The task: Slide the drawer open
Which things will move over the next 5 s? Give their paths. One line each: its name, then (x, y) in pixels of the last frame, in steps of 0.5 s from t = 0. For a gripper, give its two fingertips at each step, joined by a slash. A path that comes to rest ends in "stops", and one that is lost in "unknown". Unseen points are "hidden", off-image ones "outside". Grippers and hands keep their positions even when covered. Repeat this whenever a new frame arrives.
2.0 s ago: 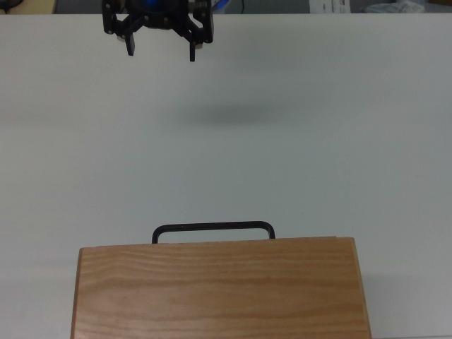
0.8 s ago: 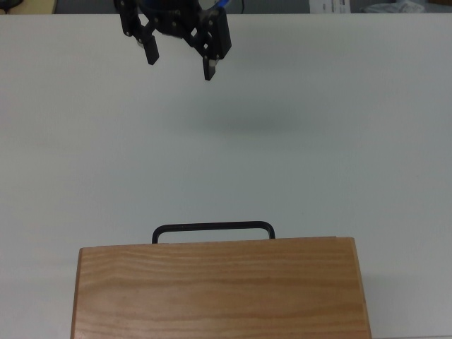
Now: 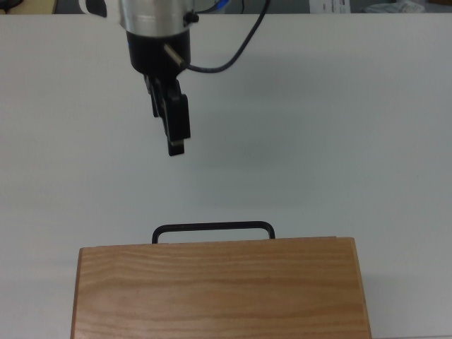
wooden drawer with black handle: (220, 323) (220, 323) (220, 323) (220, 322) (220, 314) (219, 290) (217, 249) (215, 210) (213, 181) (213, 170) (213, 174)
gripper: (161, 117)/(175, 152) (192, 167)/(209, 199) (197, 202)/(214, 233) (200, 221)/(210, 240) (200, 229)/(204, 237) (199, 212)/(203, 217) (197, 169)/(200, 174) (196, 127)/(199, 133) (195, 100)/(198, 106) (195, 86)/(199, 93) (191, 66)/(207, 92)

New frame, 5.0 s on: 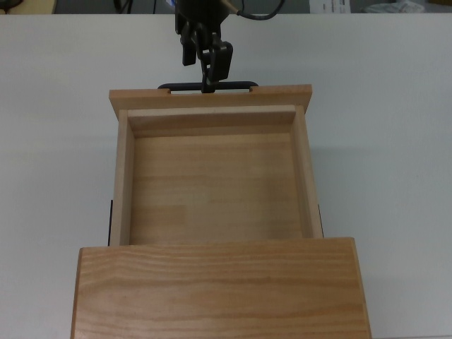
gripper: (191, 66)/(207, 92) (181, 43)/(216, 72) (171, 37)/(223, 50) (168, 25)/(221, 30) (172, 18)/(225, 21) (172, 16)/(224, 19) (172, 15)/(225, 18) (172, 15)/(225, 17) (172, 15)/(225, 17) (173, 13)/(226, 15) (176, 13)/(229, 15)

